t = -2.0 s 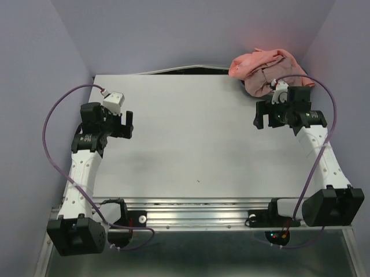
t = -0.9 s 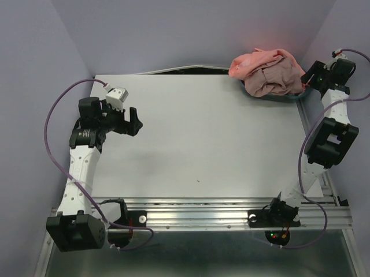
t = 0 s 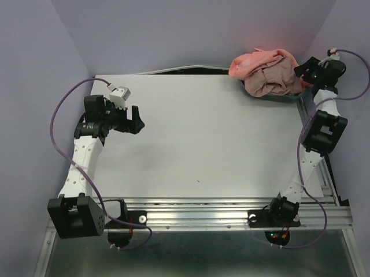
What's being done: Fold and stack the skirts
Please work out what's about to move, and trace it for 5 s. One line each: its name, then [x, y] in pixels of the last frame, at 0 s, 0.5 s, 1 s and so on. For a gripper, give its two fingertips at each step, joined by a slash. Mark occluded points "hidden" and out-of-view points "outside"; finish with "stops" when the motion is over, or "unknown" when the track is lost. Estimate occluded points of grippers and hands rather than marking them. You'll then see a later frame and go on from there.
dusty pink ruffled skirt: [273, 78] [272, 80] [285, 73] [257, 104] [210, 147] [203, 153] [203, 153] [202, 151] [198, 147] [195, 142] [193, 142]
robot's left gripper: [128, 120]/[144, 124] [128, 120]/[144, 124] [121, 117]/[137, 120] [113, 108]/[130, 110] [122, 119]/[137, 125] [163, 138]/[168, 147] [171, 149]/[177, 161] [175, 153]/[175, 154] [165, 143]/[165, 143] stops
robot's right gripper: [295, 68]/[304, 72] [290, 75]/[290, 75] [305, 42]/[305, 42] [223, 95]/[223, 95] [192, 141]/[202, 131] [219, 157]/[223, 153] [217, 166]/[222, 162] [214, 168]/[216, 167] [216, 134]/[216, 134] [214, 139]/[217, 137] [208, 147]/[216, 143]

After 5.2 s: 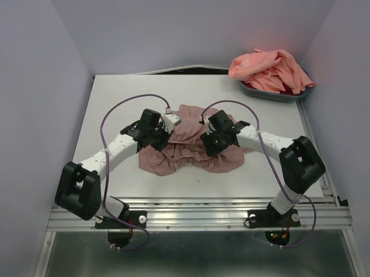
dusty pink ruffled skirt: [193, 142] [192, 141] [192, 133] [191, 121] [187, 121] [183, 115] [178, 85] [180, 77] [182, 97] [185, 114] [188, 130]
robot's left gripper: [165, 144]/[167, 145] [161, 147]/[164, 150] [158, 133]/[158, 133] [150, 103]/[150, 103] [150, 104]/[150, 104] [146, 92]/[146, 92] [143, 50]/[143, 50] [146, 78]/[146, 78] [145, 104]/[145, 104] [153, 136]/[153, 136] [161, 152]/[165, 161]
robot's right gripper: [209, 153]/[215, 149] [217, 154]/[223, 150] [221, 139]/[221, 139] [223, 92]/[223, 92] [224, 95]/[224, 95] [217, 78]/[217, 78] [216, 43]/[216, 43] [215, 75]/[215, 75] [216, 97]/[216, 97] [218, 125]/[218, 125] [224, 155]/[227, 139]

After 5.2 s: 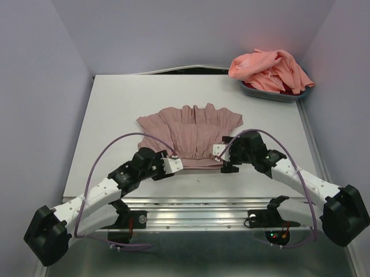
dusty pink ruffled skirt: [189, 137] [189, 139] [188, 140] [186, 139] [179, 138] [180, 138] [181, 138] [181, 138] [183, 143] [186, 146] [186, 147]
robot's left gripper: [164, 157]/[167, 169] [169, 164]/[171, 171] [168, 125]/[169, 126] [163, 155]/[163, 155] [193, 164]/[194, 168] [149, 134]/[154, 142] [136, 151]/[140, 159] [136, 154]/[139, 162] [134, 154]/[136, 160] [137, 156]/[138, 164] [141, 152]/[143, 160]
robot's right gripper: [222, 164]/[223, 144] [214, 169]/[215, 152] [211, 151]/[216, 144] [216, 144]/[221, 138] [212, 129]/[219, 120] [190, 149]/[196, 136] [194, 178]/[197, 163] [197, 170]/[199, 166] [198, 166]/[198, 166] [208, 171]/[208, 170] [212, 171]/[215, 156]

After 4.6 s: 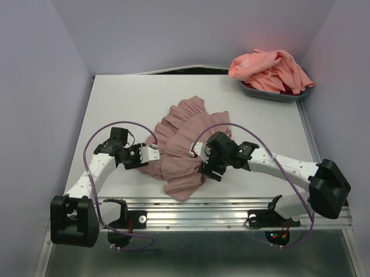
dusty pink ruffled skirt: [186, 147] [186, 147] [186, 147] [186, 147] [186, 147] [189, 148] [190, 150] [188, 152] [193, 148] [199, 143] [199, 143]
robot's left gripper: [138, 156]/[139, 164] [142, 151]/[145, 159] [144, 150]/[147, 157] [140, 153]/[143, 161] [140, 156]/[141, 164] [148, 167]/[148, 175] [147, 164]/[147, 164] [148, 144]/[148, 144] [175, 108]/[175, 108] [196, 106]/[197, 108] [184, 96]/[193, 108]
robot's right gripper: [208, 177]/[212, 163] [214, 170]/[217, 153] [209, 183]/[208, 170] [206, 179]/[207, 169] [206, 166]/[206, 166] [207, 168]/[207, 168] [206, 175]/[206, 175] [207, 173]/[207, 173] [220, 161]/[220, 161] [229, 160]/[231, 159] [232, 146]/[237, 141]

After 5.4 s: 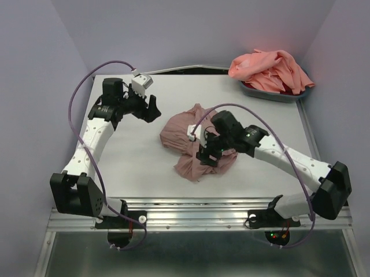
dusty pink ruffled skirt: [198, 143] [198, 142] [199, 140] [202, 140] [203, 140] [196, 139] [192, 136] [190, 134] stops
robot's left gripper: [150, 105]/[162, 114] [148, 114]/[160, 121] [147, 113]/[159, 121] [153, 117]/[164, 128] [202, 141]/[206, 150] [221, 161]/[222, 166] [197, 136]/[201, 152] [191, 159]/[193, 178] [200, 156]/[204, 167] [194, 149]/[197, 157] [199, 146]/[203, 159]
robot's right gripper: [201, 162]/[203, 147] [197, 174]/[194, 161] [189, 150]/[189, 150] [212, 130]/[220, 123] [231, 132]/[237, 131] [228, 151]/[230, 151] [220, 157]/[222, 157] [215, 116]/[220, 115] [221, 141]/[224, 141] [213, 160]/[213, 160] [207, 166]/[207, 166]

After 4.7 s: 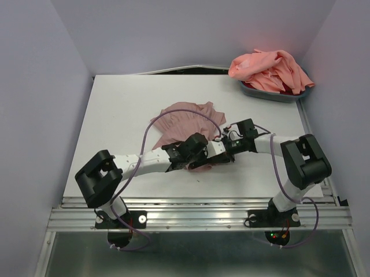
dusty pink ruffled skirt: [188, 133] [188, 133] [186, 130] [186, 131] [186, 132] [187, 133] [187, 135] [187, 135] [187, 136] [189, 140] [191, 146]
robot's left gripper: [195, 147]/[200, 159] [200, 147]/[205, 162] [201, 149]/[205, 164] [199, 148]/[201, 155] [202, 151]/[202, 151] [202, 167]/[202, 167] [199, 159]/[200, 172] [200, 162]/[202, 175] [199, 160]/[200, 167] [196, 172]/[196, 172] [200, 183]/[200, 183]
robot's right gripper: [209, 162]/[209, 162] [208, 166]/[208, 166] [207, 163]/[207, 163] [207, 163]/[207, 163] [206, 162]/[206, 162] [206, 162]/[206, 162] [207, 163]/[207, 163] [208, 158]/[208, 158] [214, 143]/[214, 143] [204, 117]/[204, 117] [186, 127]/[186, 127]

